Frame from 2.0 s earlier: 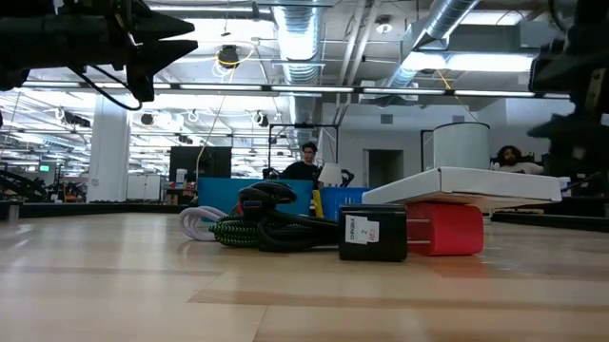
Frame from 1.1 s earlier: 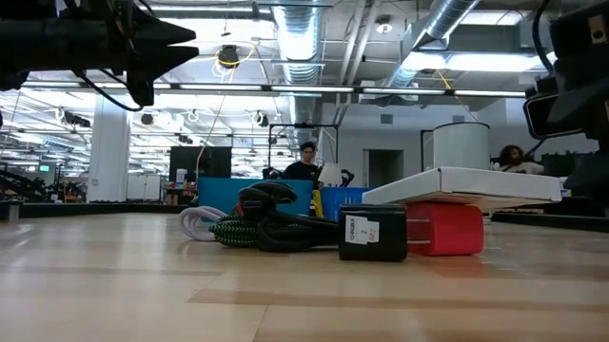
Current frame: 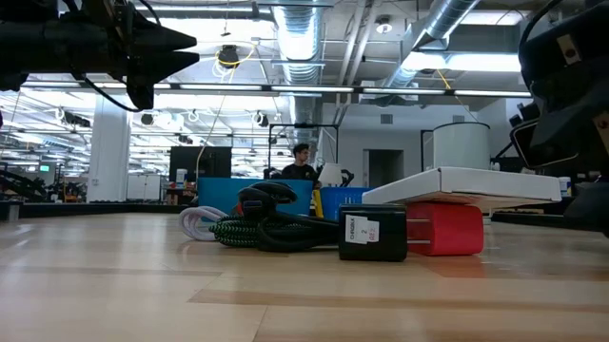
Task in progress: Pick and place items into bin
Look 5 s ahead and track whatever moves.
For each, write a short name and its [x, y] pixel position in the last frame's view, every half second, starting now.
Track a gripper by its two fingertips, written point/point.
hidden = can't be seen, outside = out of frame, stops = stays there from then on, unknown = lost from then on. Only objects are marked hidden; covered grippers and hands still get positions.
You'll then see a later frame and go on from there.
flat white box: [462, 190] [462, 190] [462, 190] [462, 190] [461, 191] [459, 192] [456, 189] [448, 169] [419, 111] [398, 93] [382, 101]
robot's left gripper: [199, 55]/[197, 43] [199, 55]/[197, 43] [199, 57]/[197, 45] [199, 62]/[197, 51] [199, 64]/[197, 52] [199, 66]/[198, 55] [199, 68]/[198, 56] [199, 68]/[198, 56] [199, 67]/[198, 55] [199, 59]/[197, 47] [194, 26]/[191, 12]
robot's right gripper: [537, 151]/[570, 218] [512, 149]/[544, 214] [509, 168]/[545, 237] [497, 169]/[531, 237] [492, 171]/[522, 235] [501, 187]/[514, 217] [503, 184]/[513, 209] [500, 151]/[504, 167] [461, 79]/[461, 93] [415, 60]/[414, 70] [407, 78]/[408, 83]

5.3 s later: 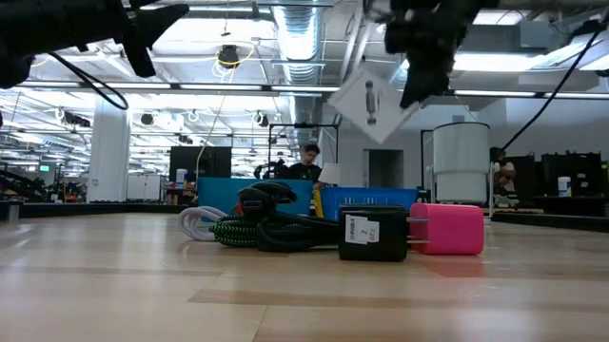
flat white box: [373, 105] [373, 135] [374, 164] [374, 188] stops
robot's right gripper: [402, 109]/[403, 112] [409, 166]/[408, 166] [411, 172]/[410, 172] [411, 170]/[406, 169] [408, 110]/[403, 110] outside [499, 42]/[468, 63] [494, 160]/[455, 168] [487, 210]/[443, 209] [484, 224]/[438, 221] [466, 219]/[429, 219]

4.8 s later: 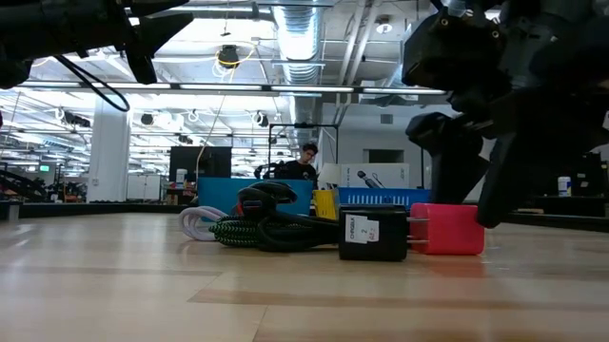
pink charger: [447, 229] [447, 229] [445, 229] [443, 229] [449, 224] [462, 211] [454, 151] [372, 79] [363, 97] [355, 111] [348, 113]
robot's right gripper: [477, 221]/[434, 220] [452, 214]/[423, 215] [452, 222]/[427, 222] [451, 222]/[429, 222] [456, 221]/[435, 223] [468, 199]/[445, 204] [457, 138]/[435, 147] [374, 71]/[366, 78] [344, 90]/[345, 92] [352, 108]/[355, 110] [343, 101]/[346, 105]

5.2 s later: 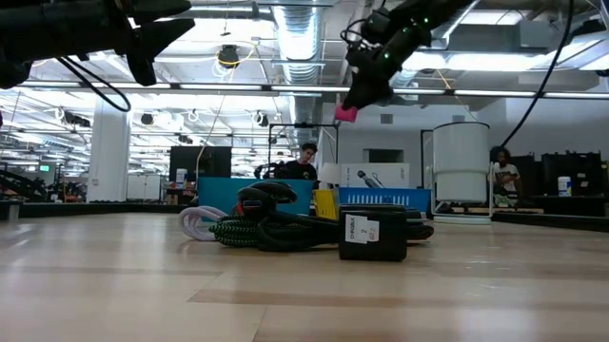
pink charger: [345, 113] [353, 139] [352, 154] [350, 161] hidden hidden hidden hidden hidden hidden hidden
robot's right gripper: [343, 109]/[346, 112] [350, 135]/[353, 137] [348, 150]/[352, 153] [345, 169]/[349, 171] [344, 180]/[348, 181] [326, 143]/[331, 147] [345, 133]/[335, 146] [355, 120]/[342, 132] [368, 119]/[355, 135] [387, 168]/[367, 179] [374, 161]/[357, 175]

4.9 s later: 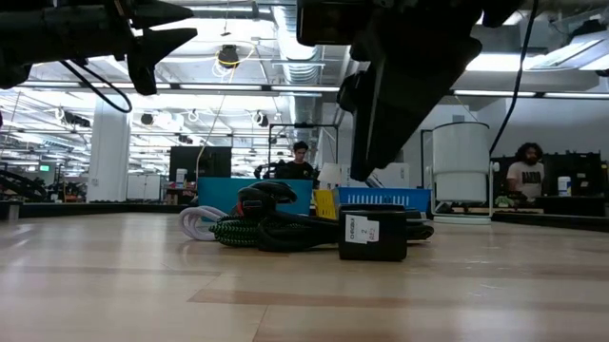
black charger with label: [373, 233] [373, 233] [370, 232] [367, 233] [364, 234] [363, 235] [366, 235] [369, 210] [375, 148] [327, 102] [335, 117]
robot's right gripper: [377, 163]/[359, 176] [365, 159]/[350, 173] [392, 214]/[376, 220] [393, 211]/[375, 219] [383, 205]/[364, 215] [389, 226]/[370, 235] [387, 227]/[372, 235] [416, 218]/[396, 230] [400, 137]/[383, 155] [342, 96]/[338, 106] [336, 126]/[337, 130]

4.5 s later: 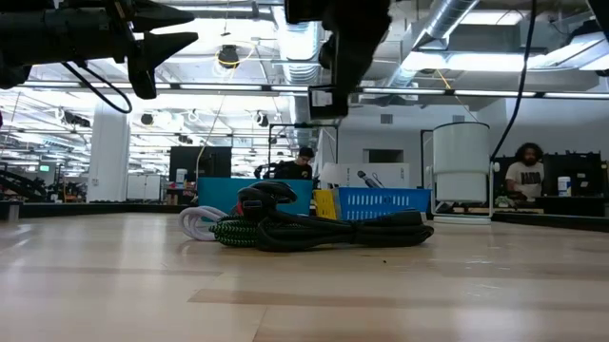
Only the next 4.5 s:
black charger with label: [327, 102] [335, 117] [343, 132] [349, 144] [347, 143] hidden hidden hidden hidden hidden
robot's left gripper: [197, 33]/[195, 19] [197, 33]/[195, 19] [198, 36]/[196, 23] [196, 50]/[197, 39] [196, 50]/[197, 41] [194, 39]/[195, 32] [189, 20]/[191, 14] [190, 9]/[190, 4] [176, 35]/[181, 30] [181, 23]/[174, 15]
robot's right gripper: [342, 96]/[338, 106] [336, 126]/[337, 130] [344, 141]/[348, 142] [353, 142]/[355, 145] [350, 142]/[352, 145] [353, 156]/[354, 159] [357, 111]/[359, 118] [337, 72]/[336, 82] [319, 177]/[322, 179] [344, 182]/[348, 187]

